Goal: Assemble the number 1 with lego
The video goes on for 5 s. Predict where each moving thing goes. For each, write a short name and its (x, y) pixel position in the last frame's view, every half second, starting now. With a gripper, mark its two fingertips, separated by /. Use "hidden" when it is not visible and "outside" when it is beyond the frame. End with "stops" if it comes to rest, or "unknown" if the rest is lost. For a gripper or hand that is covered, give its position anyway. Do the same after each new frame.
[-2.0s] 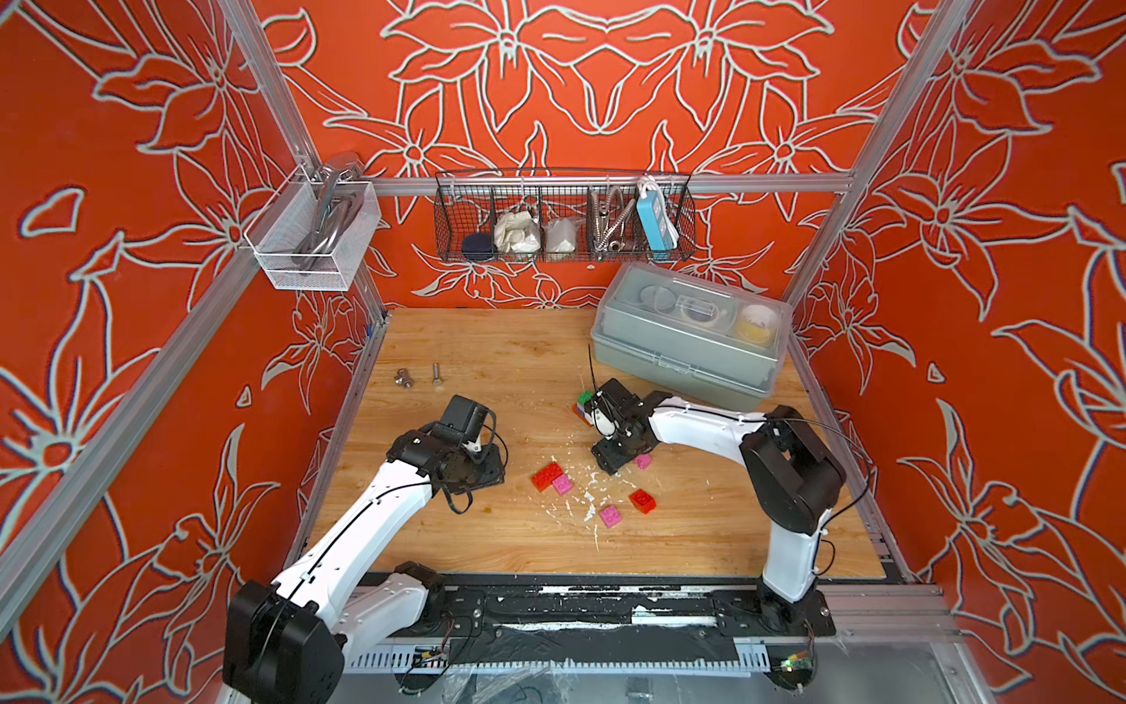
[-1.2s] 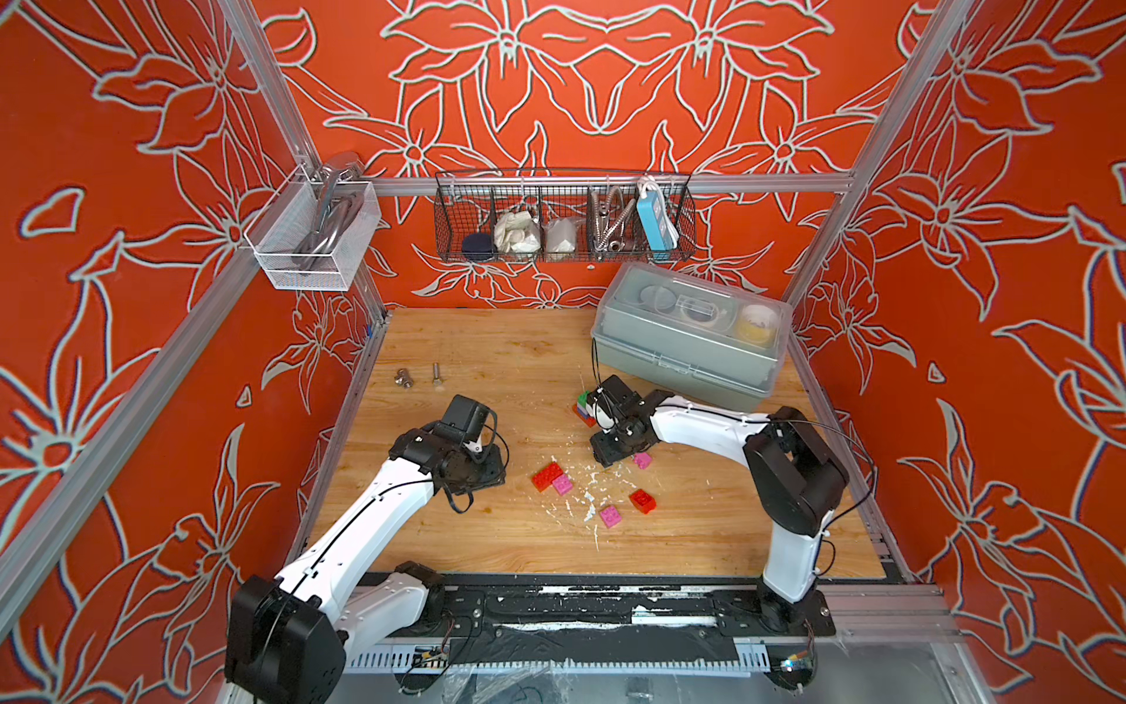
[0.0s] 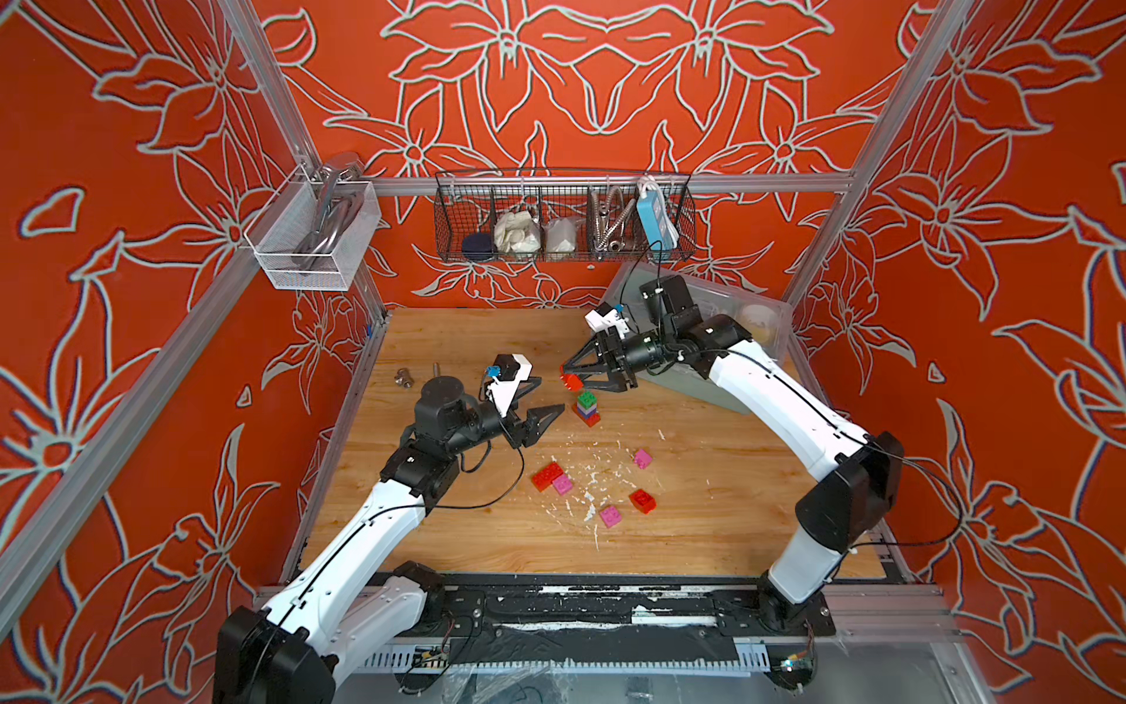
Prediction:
small red brick: (572, 380) (565, 373) (565, 370) (530, 384) (526, 435) (524, 452) (524, 452) (524, 452) (522, 451) (516, 448) (511, 441)
robot's left gripper: (543, 382)/(563, 407) (556, 361)/(573, 382) (568, 369)/(575, 377) (529, 387)/(540, 390) (517, 445)/(529, 445) (521, 452)/(533, 452) (511, 440)/(532, 441) (486, 464)/(500, 458) (476, 480)/(489, 472) stops
robot's right gripper: (564, 370)/(574, 383) (561, 365)/(568, 381) (562, 365)/(570, 383) (625, 354)/(644, 374) (653, 383)/(681, 388) (648, 401)/(672, 397) (613, 411)/(629, 398) (560, 436)/(565, 431) (546, 455)/(547, 455) (531, 462)/(531, 462) (499, 451)/(516, 434)

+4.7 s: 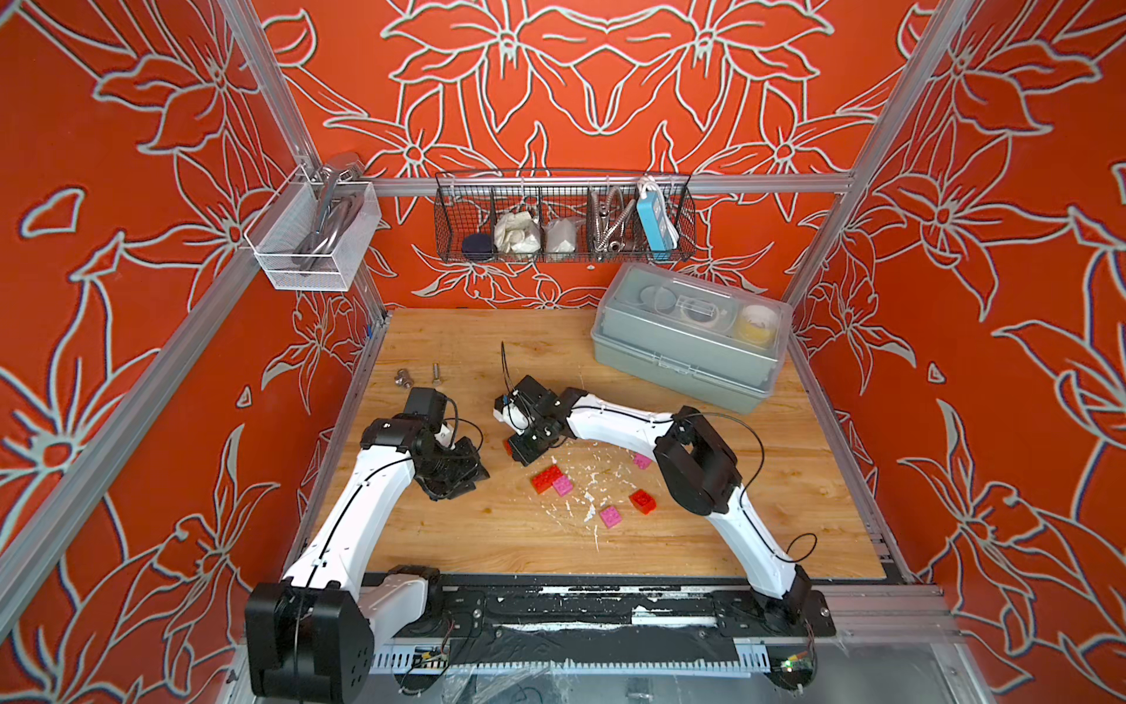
small red brick: (514, 447) (510, 438) (509, 439) (511, 445) (513, 445) (519, 433) (565, 390) (593, 377) (593, 386) (593, 389) hidden
robot's left gripper: (476, 485)/(488, 475) (474, 484)/(487, 474) (476, 488)/(489, 477) (477, 485)/(490, 474) (477, 485)/(490, 474) (477, 484)/(490, 473) (492, 431)/(505, 422) (523, 396)/(535, 388) (539, 388)/(551, 380) (544, 387)/(556, 377) (553, 390)/(565, 380)
robot's right gripper: (514, 457)/(517, 455) (504, 445)/(519, 425) (496, 445)/(505, 425) (501, 454)/(510, 436) (510, 454)/(518, 439) (514, 445)/(519, 435) (561, 376)/(571, 369) (590, 387)/(601, 381) (586, 390)/(596, 385) stops

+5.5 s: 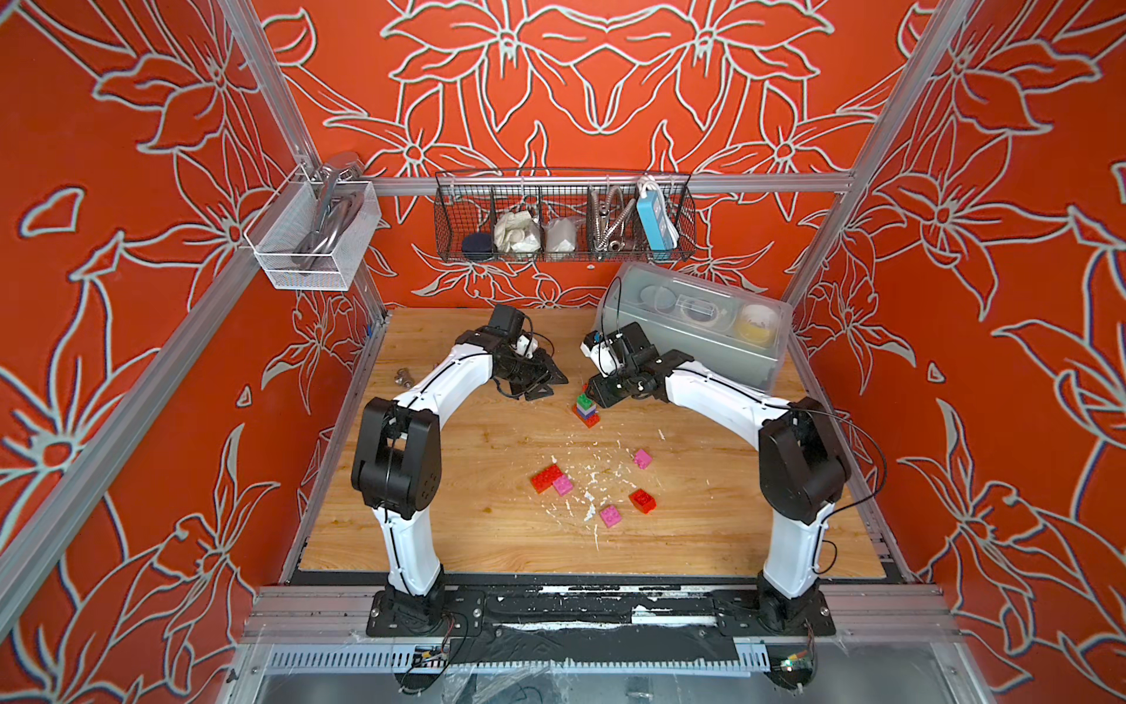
robot's left gripper: (554, 391)/(567, 381) (556, 392)/(569, 382) (556, 393)/(569, 382) (557, 394)/(569, 384) (555, 400)/(568, 390) (555, 400)/(568, 390) (560, 399)/(572, 389) (568, 404)/(581, 393) (576, 406)/(587, 395) stops
robot's right gripper: (587, 394)/(597, 388) (584, 400)/(594, 394) (583, 400)/(593, 394) (583, 401)/(593, 395) (585, 404)/(595, 398) (585, 405)/(595, 399) (586, 405)/(596, 399) (586, 405)/(596, 399) (587, 406)/(597, 399) (589, 406)/(599, 400) (603, 429)/(619, 419)

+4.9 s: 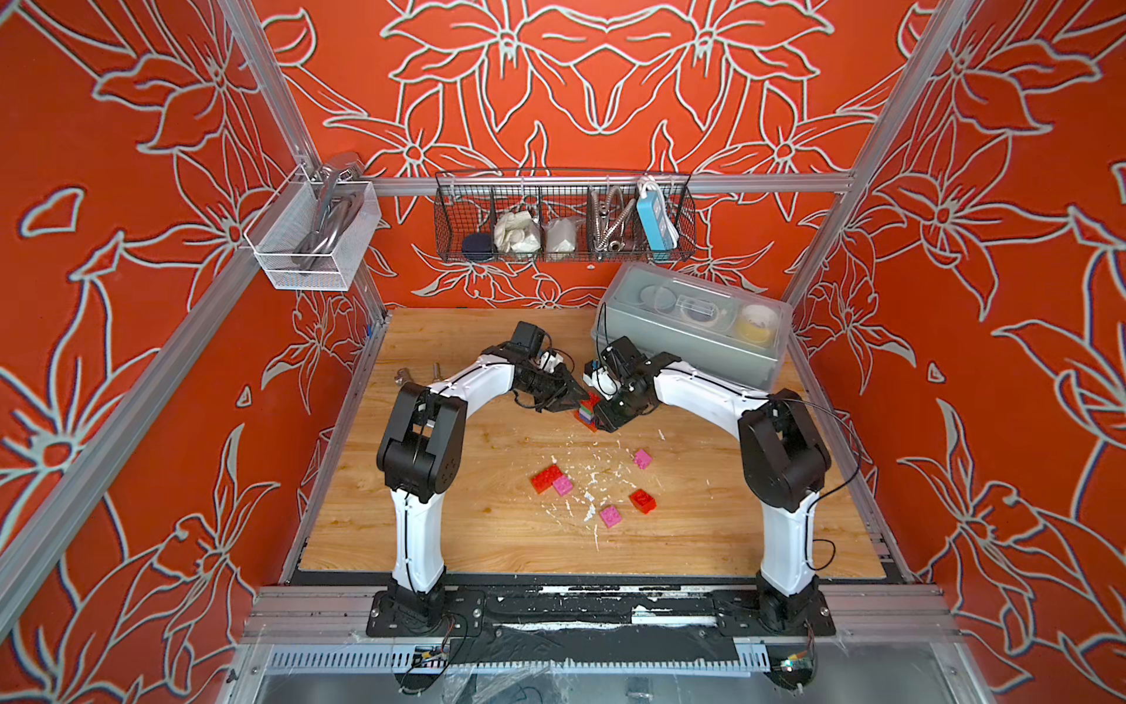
small red brick: (591, 403) (591, 403) (591, 403) (591, 403) hidden hidden hidden hidden hidden (575, 414) (565, 414)
multicolored brick stack: (586, 414) (588, 415) (588, 415) (588, 415) (588, 415) (588, 415) (588, 415) (588, 415) (588, 419) (561, 425) (549, 422)
robot's left gripper: (580, 405)/(588, 399) (580, 406)/(587, 400) (576, 403)/(588, 394) (550, 413)/(562, 403) (531, 447)/(543, 437) (527, 455)/(540, 445) (527, 460)/(539, 450) (524, 475)/(536, 465) (520, 470)/(532, 460) (510, 454)/(522, 443) (498, 466)/(511, 456)
robot's right gripper: (599, 425)/(613, 416) (610, 416)/(634, 404) (624, 388)/(651, 376) (599, 394)/(626, 379) (584, 410)/(606, 394) (583, 405)/(602, 391) (585, 406)/(596, 398) (586, 407)/(595, 400) (587, 406)/(596, 399) (567, 409)/(577, 406) (555, 406)/(567, 408)

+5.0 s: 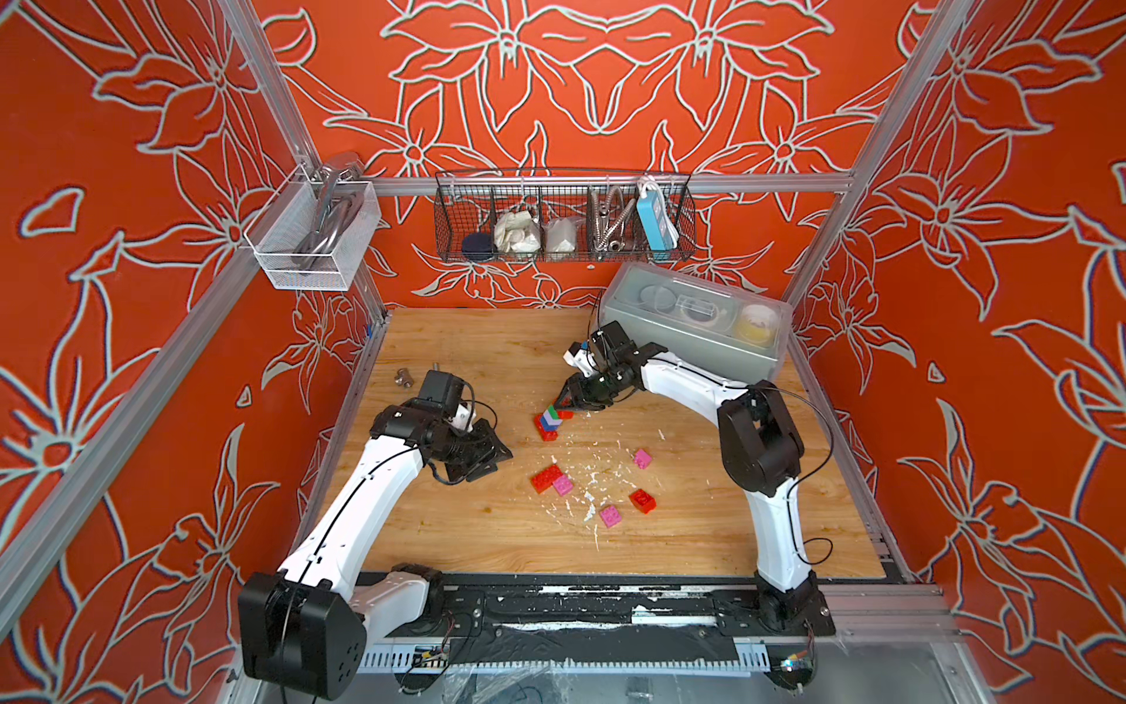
robot's left gripper: (498, 466)/(511, 456) (495, 473)/(508, 463) (493, 480)/(507, 468) (508, 489)/(524, 481) (519, 485)/(535, 476) (524, 489)/(539, 480) (526, 487)/(540, 477) (525, 489)/(539, 480) (522, 489)/(537, 480) stops
robot's right gripper: (555, 406)/(567, 408) (545, 408)/(565, 414) (554, 417)/(578, 419) (612, 440)/(637, 430) (596, 478)/(620, 465) (579, 482)/(604, 471) (566, 494)/(588, 484) (550, 490)/(569, 481) (555, 490)/(569, 483) (551, 481)/(563, 475) (541, 478)/(553, 472)

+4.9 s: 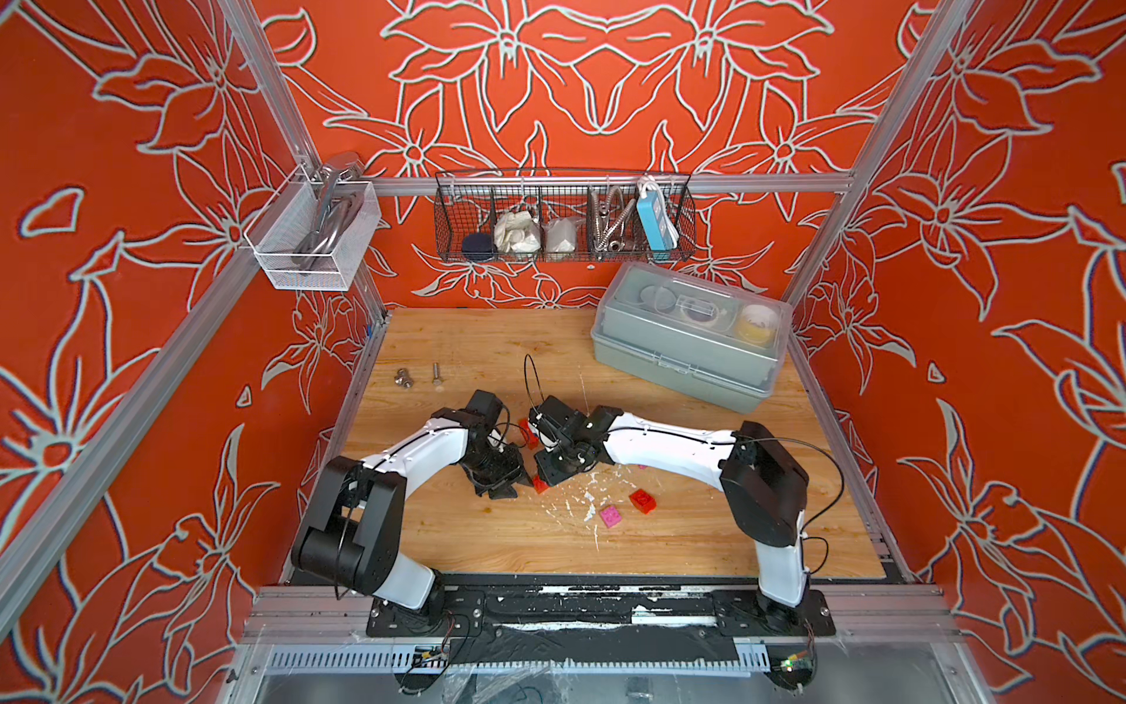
robot's left gripper: (518, 495)/(532, 485) (513, 494)/(526, 485) (512, 495)/(525, 486) (512, 494)/(525, 485) (507, 494)/(520, 485) (506, 493)/(520, 484) (504, 490)/(518, 480) (499, 491)/(513, 481) stops
robot's right gripper: (541, 476)/(553, 470) (540, 477)/(552, 470) (541, 477)/(553, 470) (541, 477)/(553, 471) (542, 478)/(553, 471) (542, 478)/(553, 471) (552, 482)/(575, 467) (610, 511)/(636, 497) (605, 517)/(628, 506) (604, 521)/(623, 512) (597, 505)/(611, 499)

